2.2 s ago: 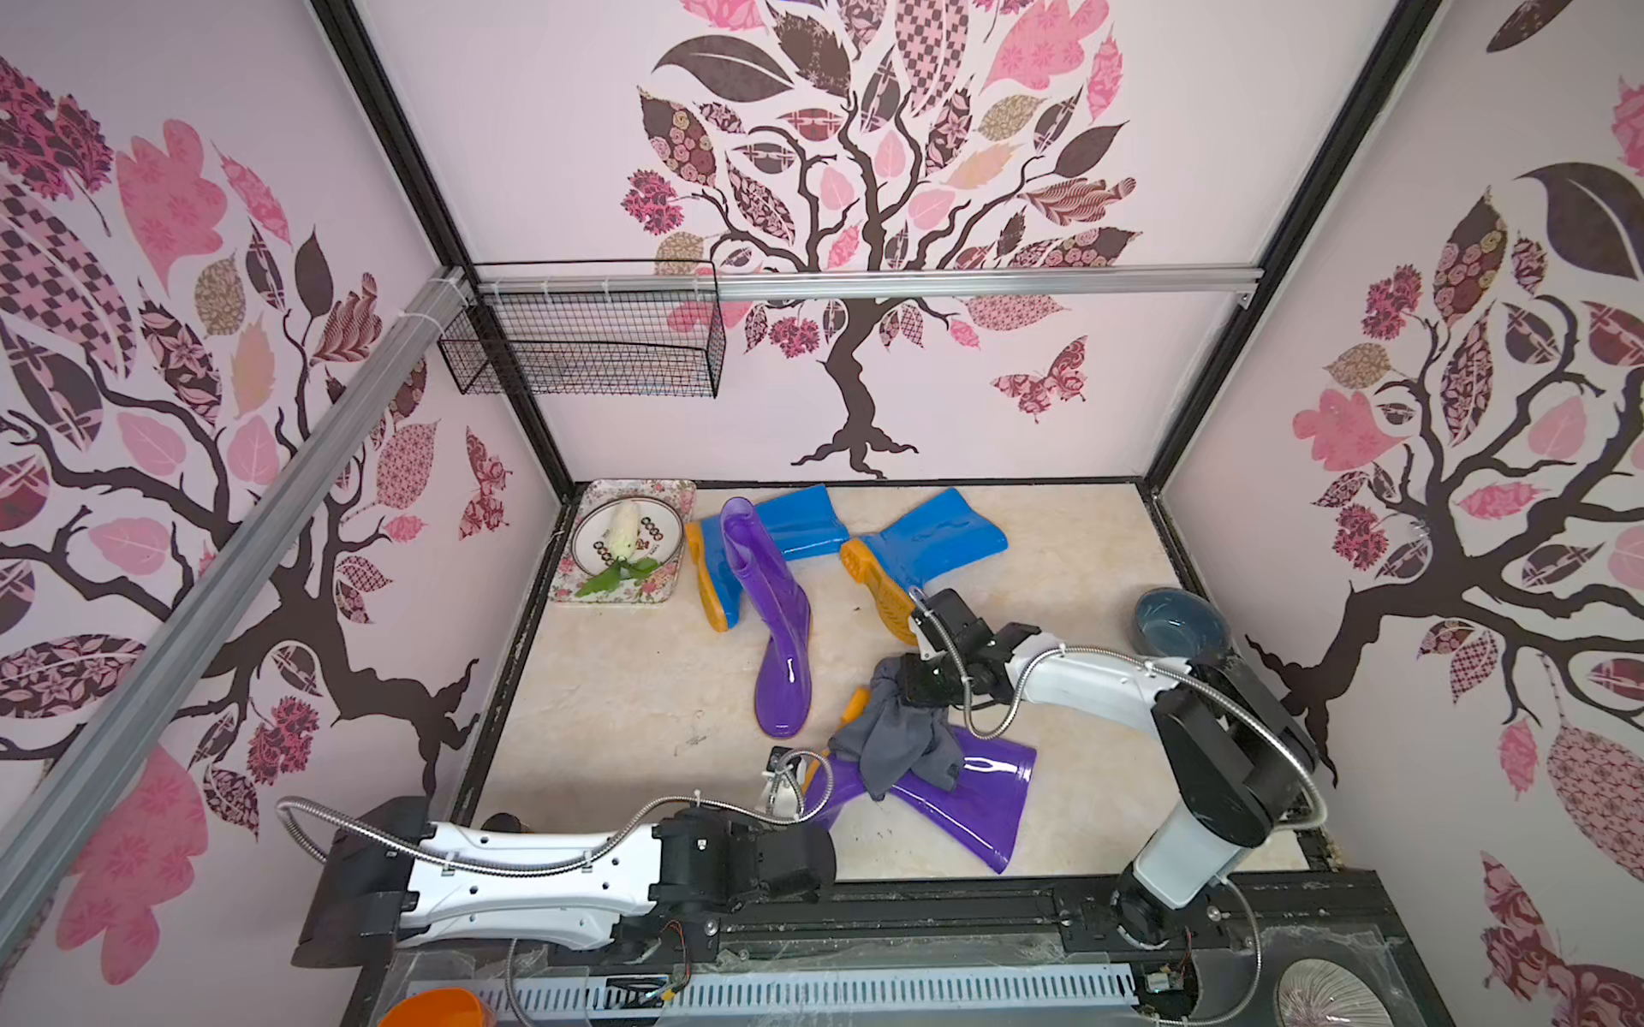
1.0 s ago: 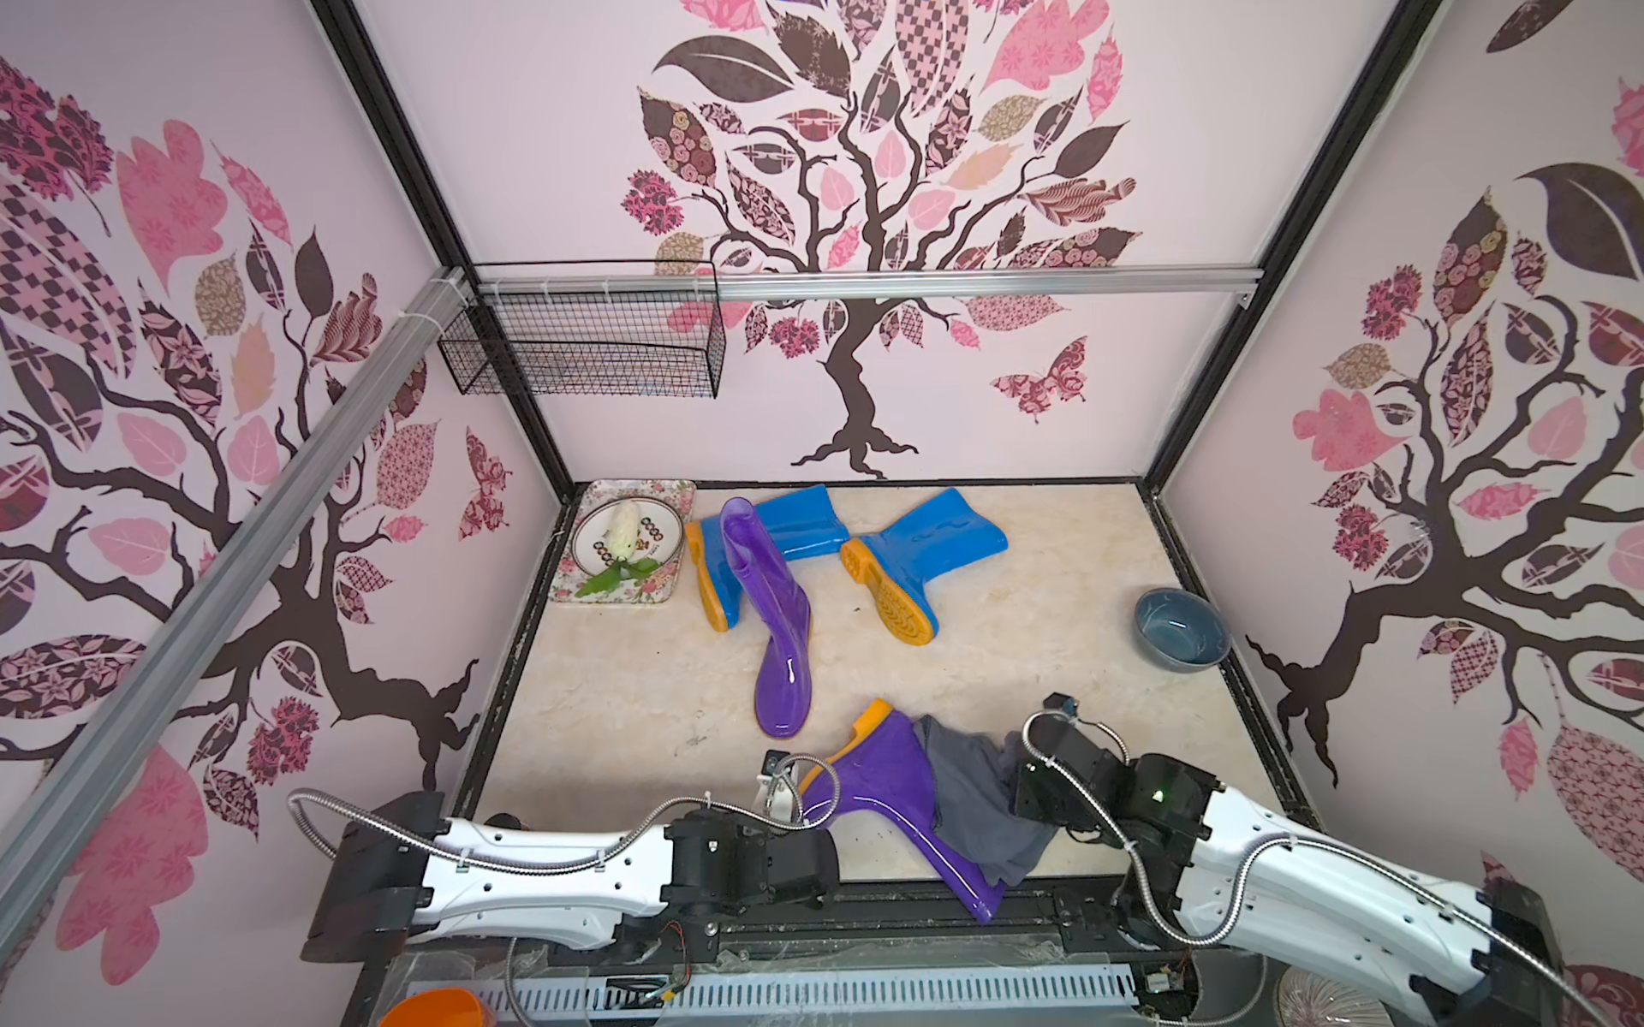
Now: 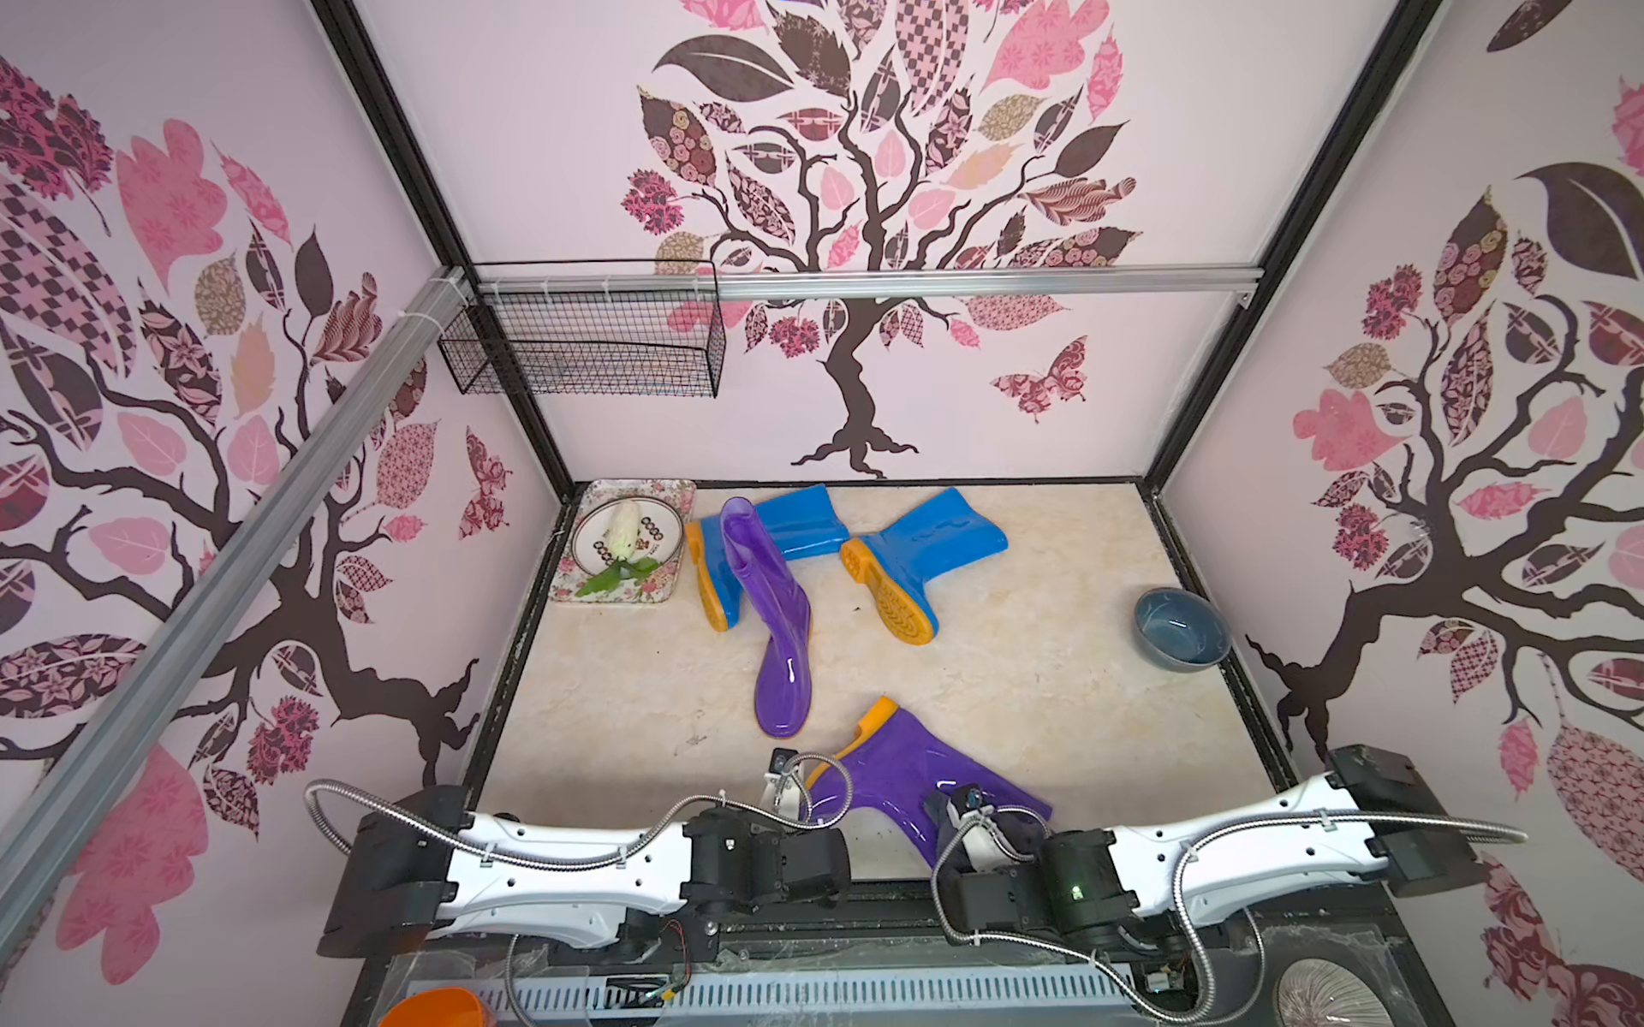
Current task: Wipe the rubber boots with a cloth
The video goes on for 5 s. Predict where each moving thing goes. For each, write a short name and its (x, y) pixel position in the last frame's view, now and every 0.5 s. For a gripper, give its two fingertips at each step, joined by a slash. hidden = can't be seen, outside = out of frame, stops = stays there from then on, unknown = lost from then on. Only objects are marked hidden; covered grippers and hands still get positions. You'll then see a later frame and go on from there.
purple rubber boot: (930, 798) (927, 790) (927, 783) (934, 781) (932, 779) (928, 770) (927, 756) (945, 749) (1000, 768) (926, 768) (896, 755)
grey cloth: (986, 850) (985, 811) (1003, 759) (1091, 670) (1140, 658) (1149, 664) (1174, 656) (1207, 642) (1201, 652) (996, 773) (930, 827)
left gripper: (830, 816)/(817, 793) (831, 812)/(818, 789) (848, 808)/(832, 784) (926, 812)/(901, 784) (997, 846)/(984, 818) (1025, 838)/(1012, 812) (1040, 813)/(1026, 788) (1042, 773)/(1017, 753) (985, 716)/(929, 711) (891, 736)/(859, 737) (853, 732)/(827, 727)
right gripper: (956, 860)/(956, 876) (983, 809)/(983, 824) (1026, 746)/(1025, 763) (1123, 656)/(1120, 676) (1168, 640)/(1166, 660) (1180, 644)/(1177, 662) (1207, 637)/(1205, 655) (1241, 625)/(1239, 643) (1225, 635)/(1223, 652) (1010, 755)/(1010, 771) (922, 834)/(925, 850)

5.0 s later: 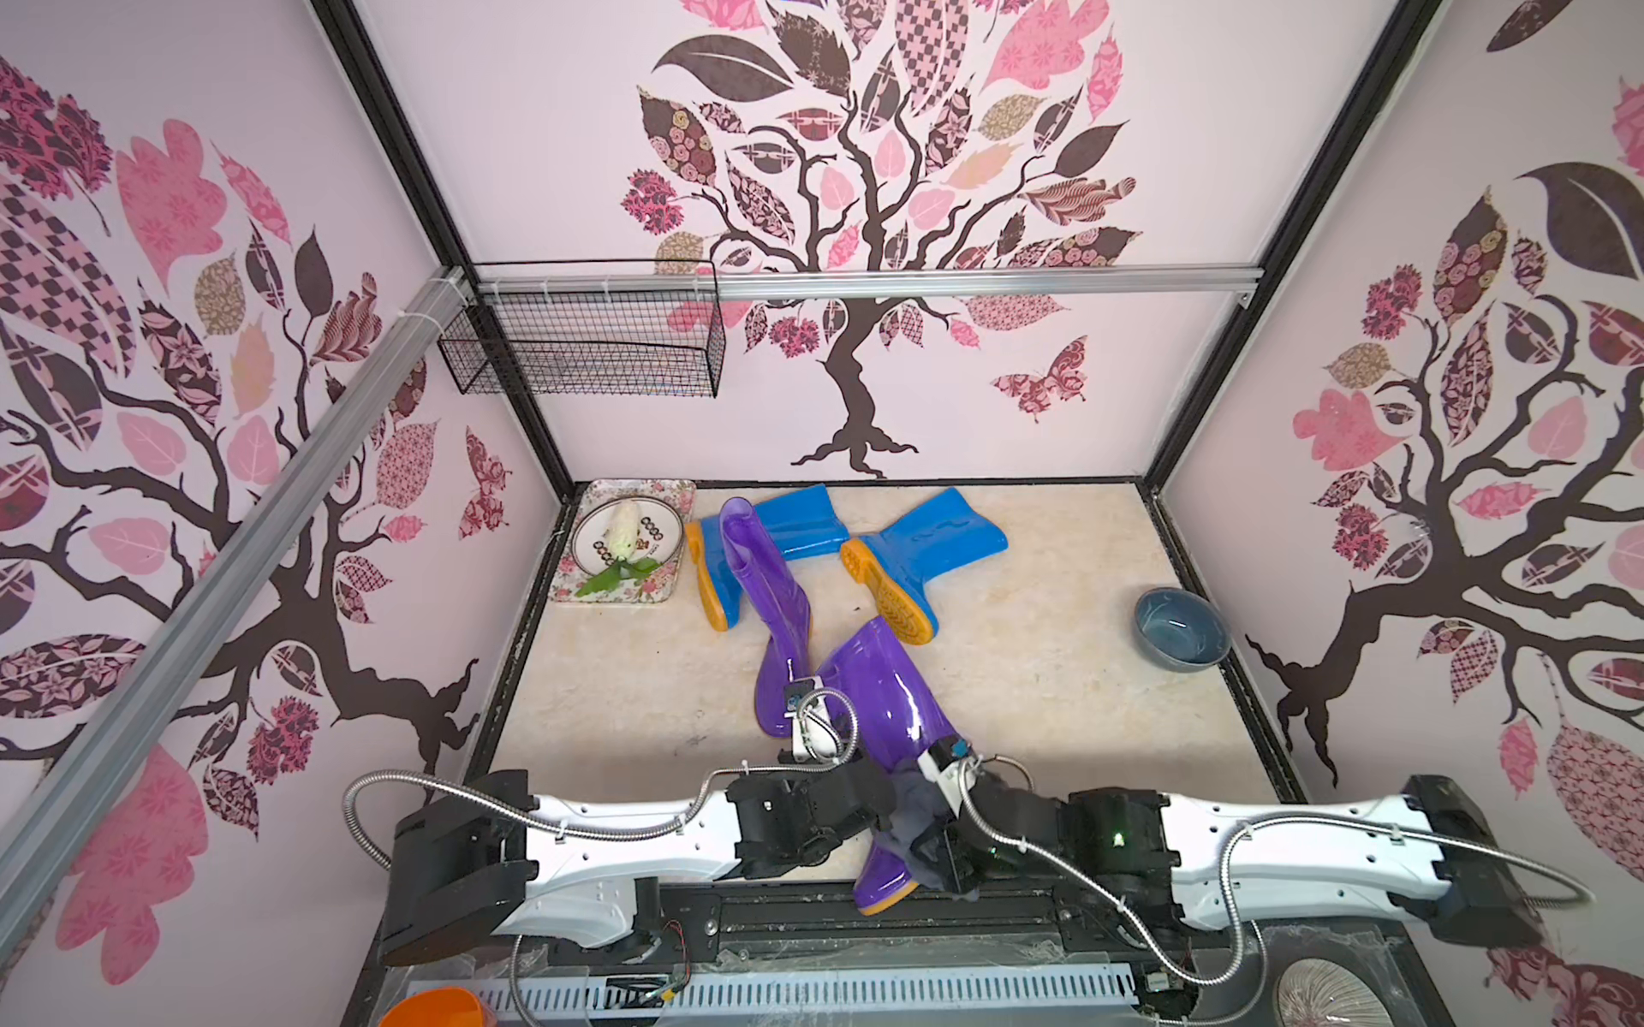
purple rubber boot: (896, 755) (889, 752) (889, 752) (873, 752) (866, 750) (860, 747) (873, 770) (886, 778) stops
grey cloth: (930, 827) (943, 801) (873, 886) (912, 827) (853, 906) (889, 847) (938, 760) (930, 768) (891, 737) (915, 748) (904, 763)
left gripper: (853, 732)/(827, 727) (840, 732)/(814, 724) (837, 734)/(812, 727) (825, 734)/(799, 727) (817, 737)/(791, 729) (814, 739)/(789, 732) (825, 755)/(799, 747) stops
right gripper: (922, 834)/(925, 850) (953, 793)/(953, 809) (889, 888)/(891, 904) (920, 816)/(922, 832) (868, 896)/(871, 911) (889, 840)/(891, 855) (958, 721)/(958, 737) (922, 763)/(925, 778) (840, 714)/(845, 729) (912, 736)/(915, 751) (909, 755)/(912, 770)

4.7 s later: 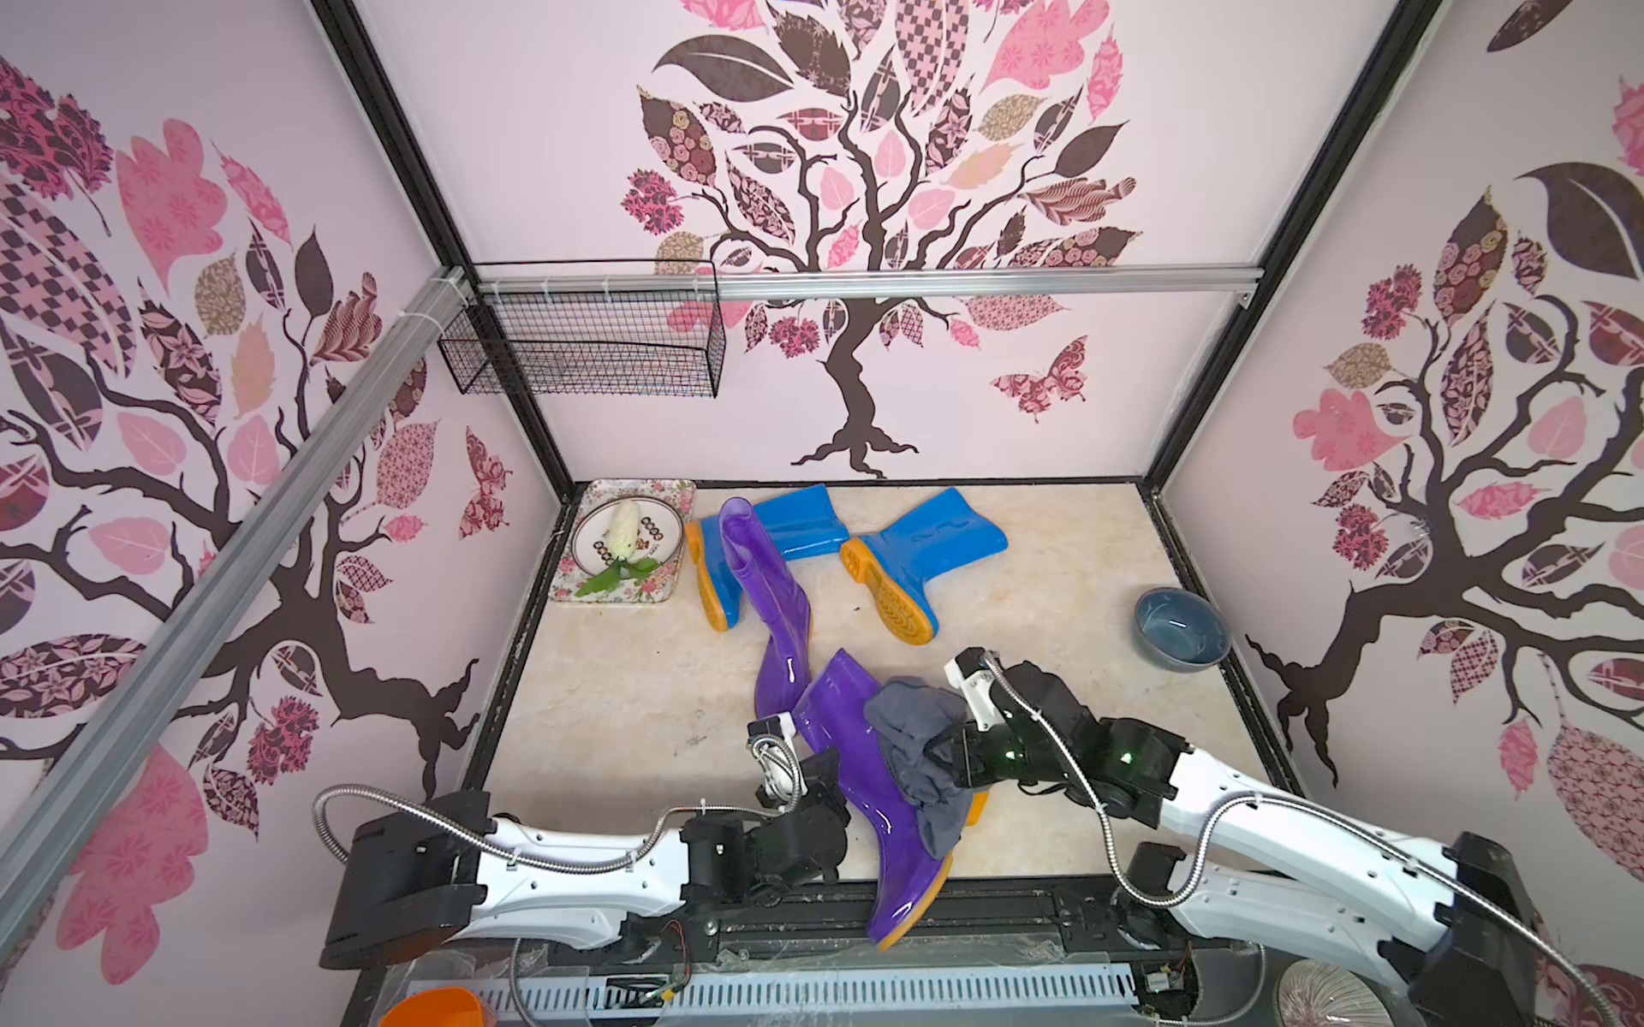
grey cloth: (925, 752) (887, 740) (889, 731) (914, 737) (903, 716) (928, 758) (946, 776) (945, 767) (918, 751) (888, 724) (904, 739)
right gripper: (940, 745)/(943, 760) (892, 732)/(895, 748) (899, 724)/(903, 739) (922, 719)/(925, 735) (913, 688)/(916, 703) (956, 738)/(959, 753) (969, 752)/(972, 767) (958, 746)/(961, 761) (917, 728)/(921, 743) (875, 695)/(880, 711) (917, 724)/(920, 739)

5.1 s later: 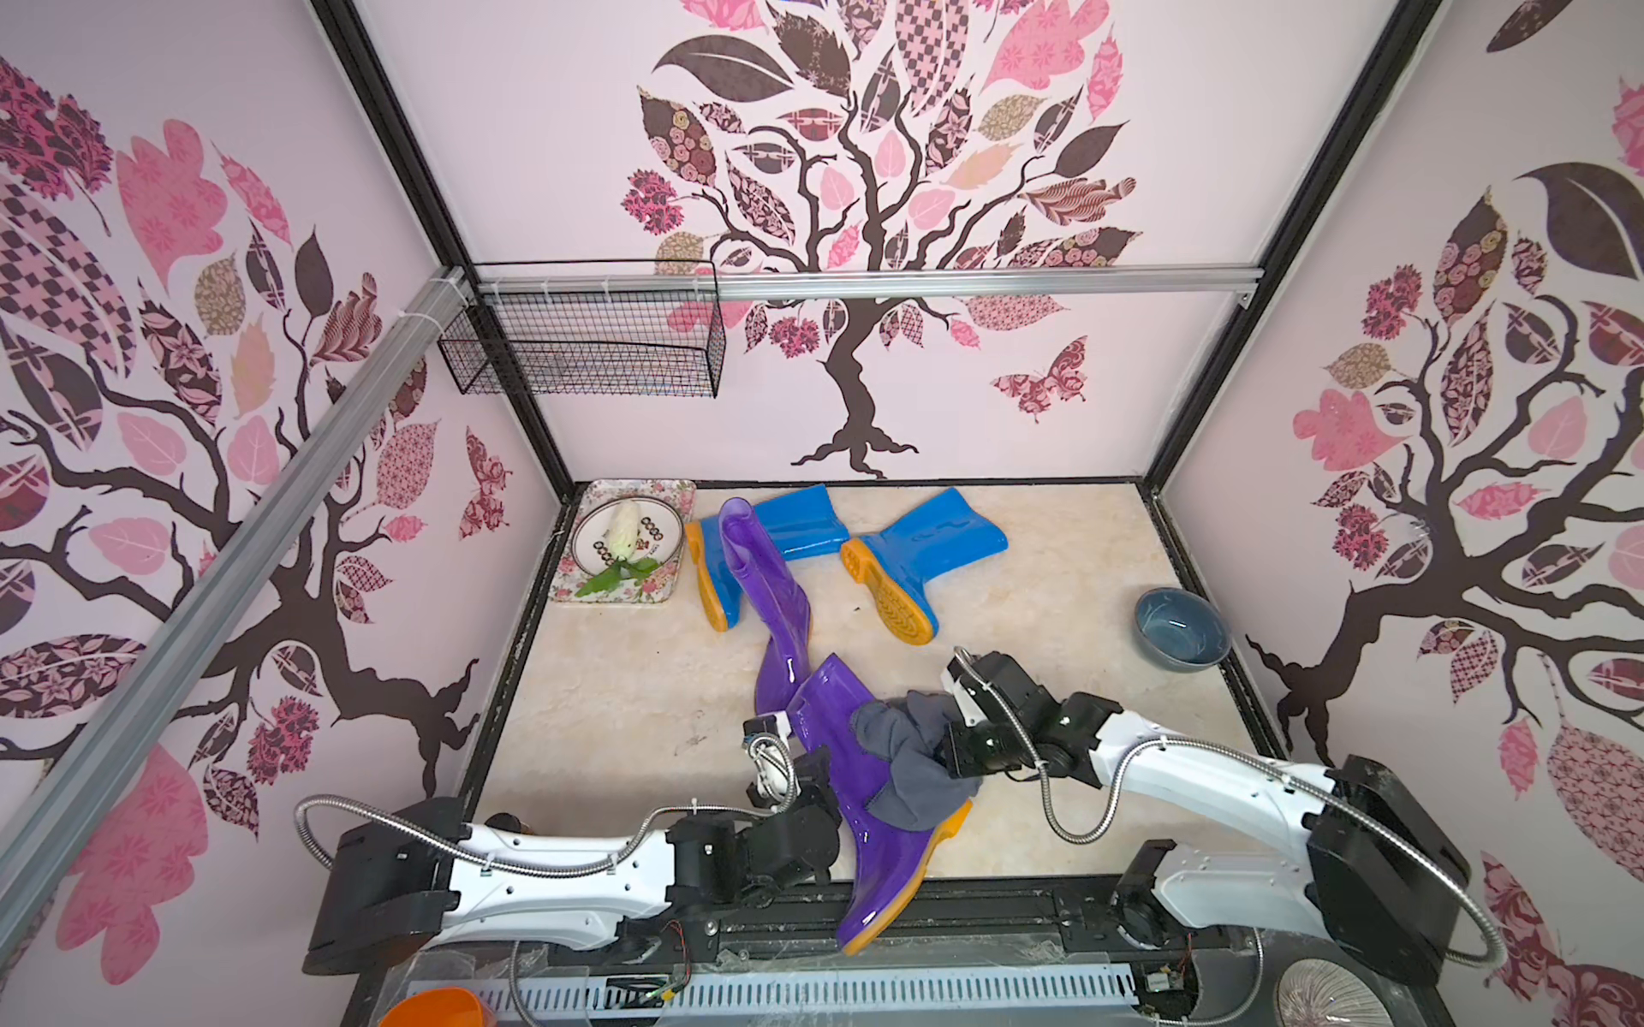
purple rubber boot: (873, 793) (875, 795) (881, 800) (882, 804) (879, 804) (876, 804) (867, 784) (866, 781) (864, 781) (869, 774) (869, 726)
grey cloth: (917, 752) (887, 727) (895, 733) (925, 755) (939, 761) (953, 768) (1063, 681) (985, 783) (959, 780) (984, 761) (1053, 698)
left gripper: (827, 755)/(801, 750) (829, 755)/(803, 750) (832, 756)/(806, 751) (835, 757)/(810, 752) (836, 756)/(811, 751) (837, 755)/(812, 750) (824, 742)/(798, 736) (822, 739)/(796, 734) (824, 739)/(798, 734) (827, 733)/(801, 728) (852, 699)/(828, 694)
right gripper: (938, 742)/(940, 757) (901, 714)/(903, 729) (907, 719)/(910, 734) (938, 740)/(940, 756) (958, 749)/(959, 764) (979, 757)/(979, 773) (1082, 667)/(1082, 687) (983, 761)/(983, 778) (953, 763)/(953, 779) (989, 744)/(989, 759) (1063, 686)/(1063, 703)

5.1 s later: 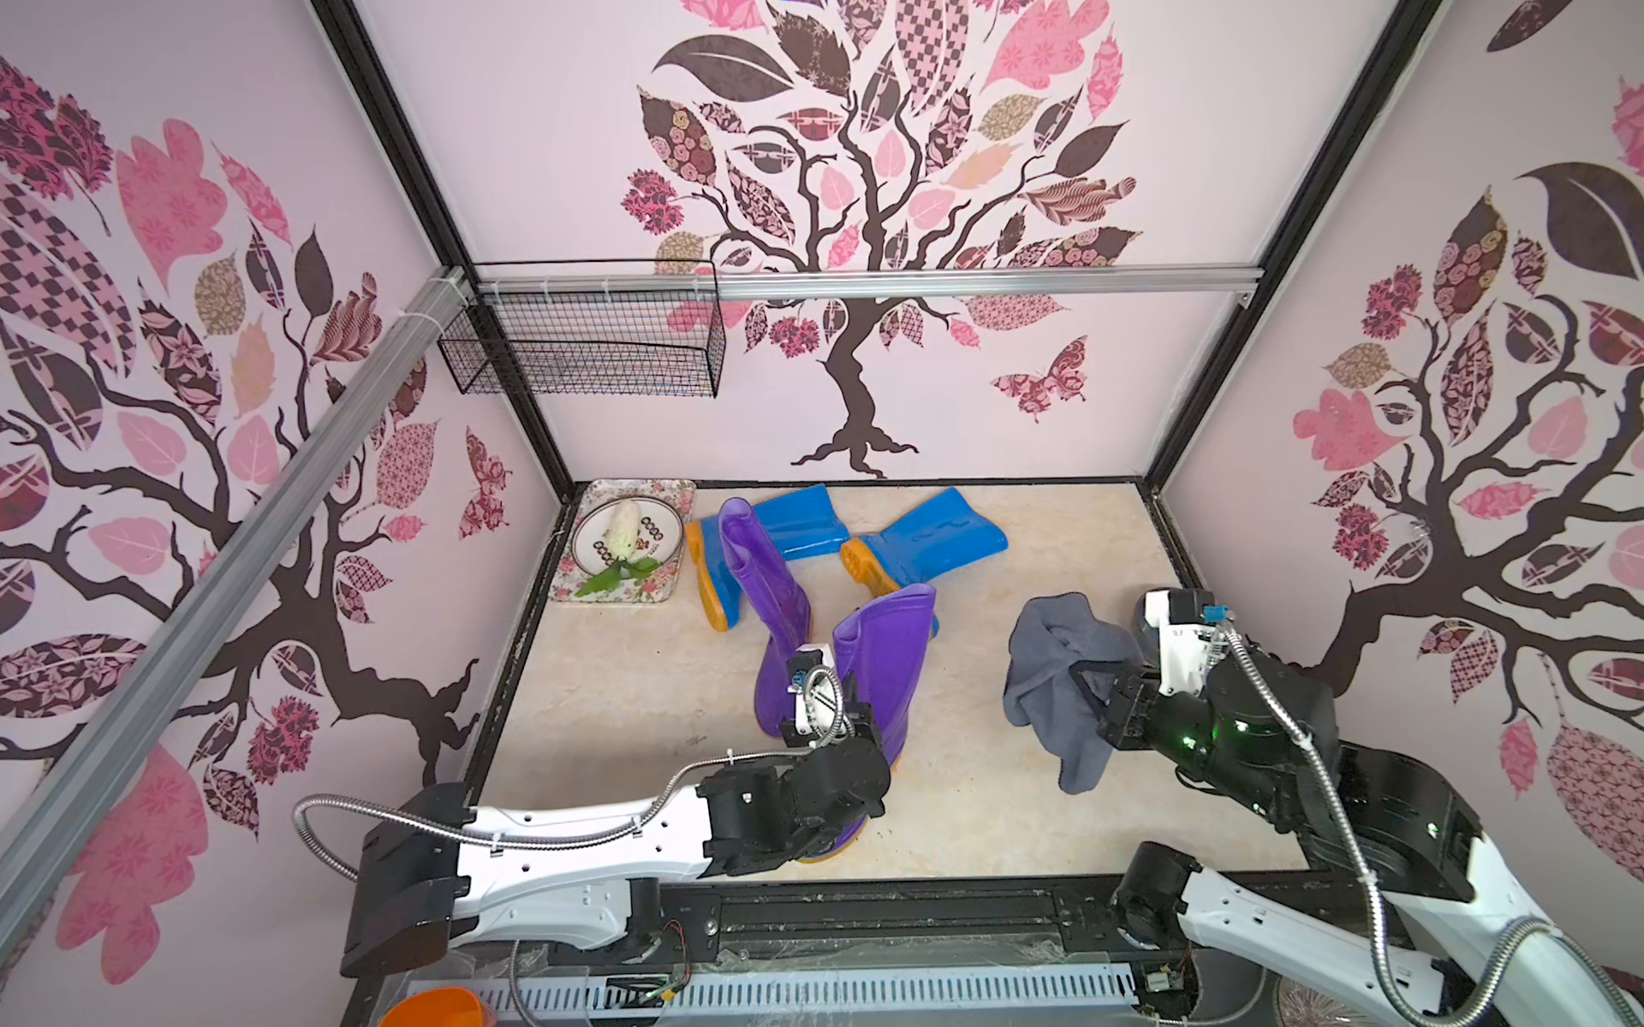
purple rubber boot: (868, 714) (861, 671) (853, 629) (860, 611) stops
grey cloth: (1069, 683) (1064, 687) (1058, 691) (1049, 699) (1051, 704) (1054, 709) (1060, 710) (1065, 710) (1060, 716) stops
left gripper: (858, 691)/(835, 686) (858, 641)/(836, 637) (858, 591)/(837, 588) (867, 583)/(847, 580) (861, 591)/(832, 589) (863, 612)/(809, 602) (824, 635)/(747, 614) (738, 635)/(666, 611) (729, 600)/(678, 580) (723, 568)/(689, 553) (733, 582)/(698, 571)
right gripper: (1079, 673)/(1079, 691) (1076, 674)/(1076, 692) (1074, 675)/(1074, 693) (1063, 682)/(1063, 700) (1062, 689)/(1062, 707) (1065, 695)/(1065, 712) (1071, 699)/(1071, 717) (1078, 702)/(1078, 720) (1074, 707)/(1074, 725) stops

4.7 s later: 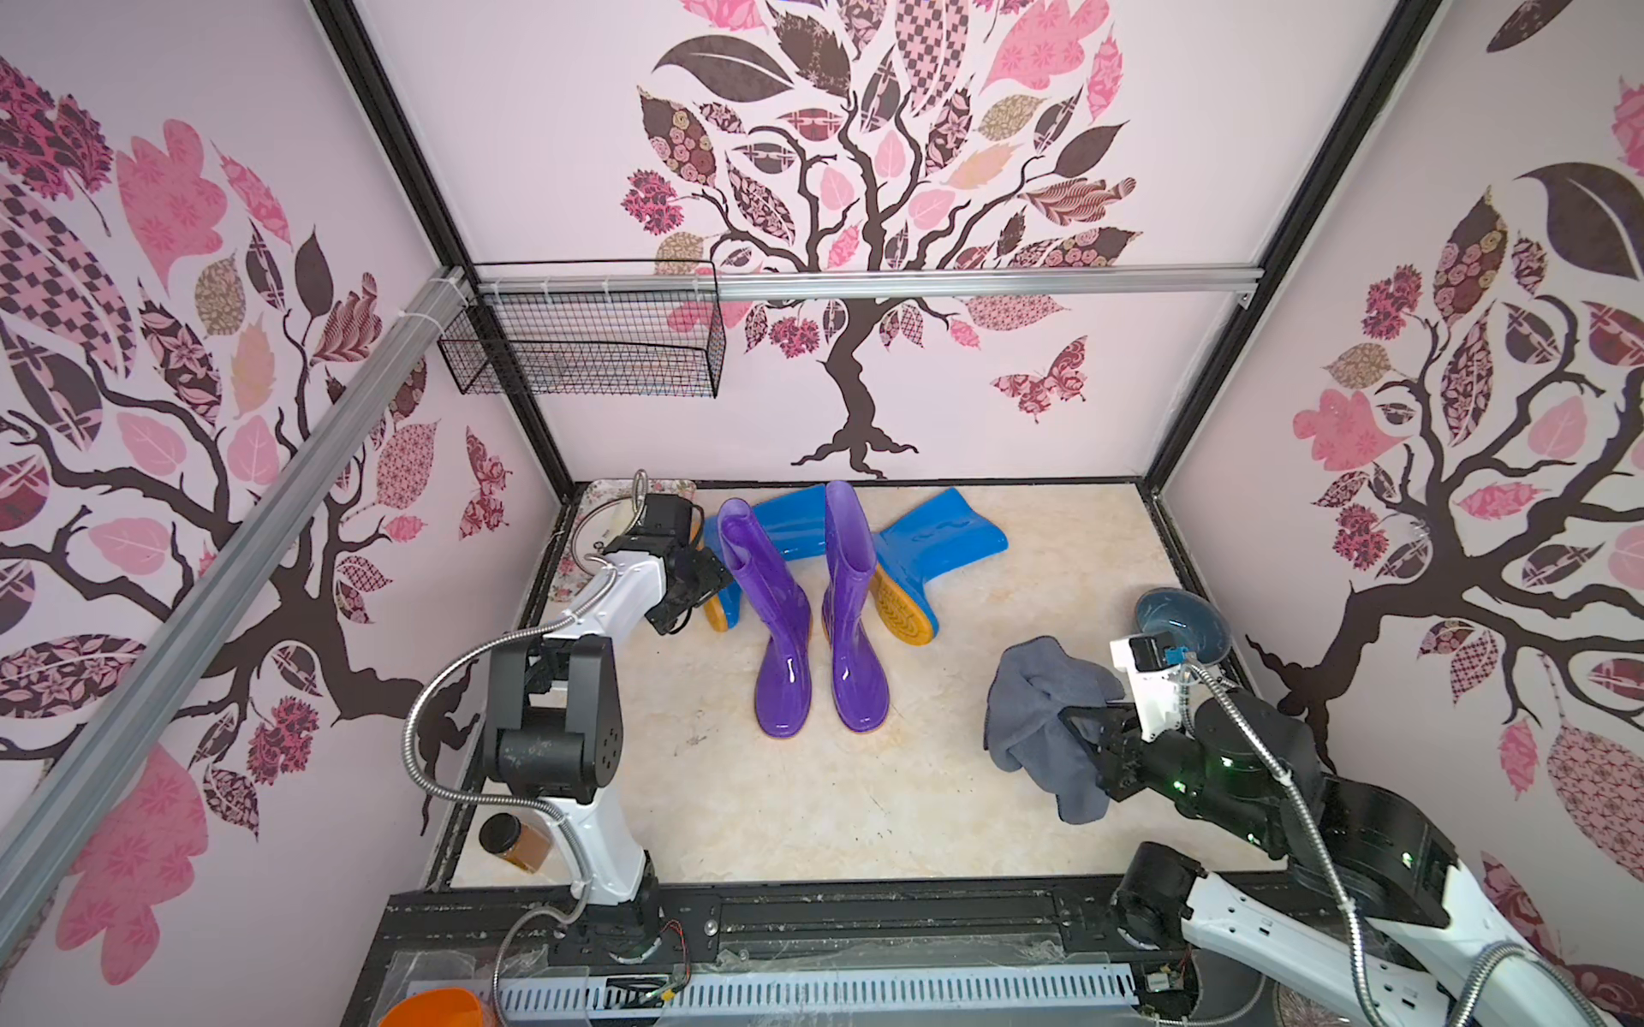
grey cloth: (1053, 721) (1048, 727) (1045, 729) (1045, 734) (1045, 737) (1045, 737) (1045, 737) (1045, 737) (1045, 737) (1064, 720) (1089, 700)
blue rubber boot: (758, 544) (758, 544) (760, 542) (757, 539) (748, 530) (737, 519) (689, 470) (640, 462) (562, 459) (568, 402) (713, 458)
left gripper: (727, 573)/(694, 557) (737, 588)/(701, 580) (735, 593)/(709, 588) (731, 587)/(705, 582) (722, 572)/(696, 567) (717, 557)/(689, 552) (673, 521)/(640, 519) (624, 519)/(588, 516) (550, 529)/(511, 527) (537, 524)/(488, 512) (680, 569)/(633, 550)
right gripper: (1069, 711)/(1069, 729) (1064, 714)/(1064, 732) (1061, 716)/(1061, 734) (1059, 722)/(1059, 739) (1061, 727)/(1061, 742) (1061, 727)/(1061, 742) (1061, 727)/(1061, 742) (1061, 727)/(1061, 742) (1062, 727)/(1062, 742) (1080, 708)/(1080, 725) (1103, 686)/(1103, 704)

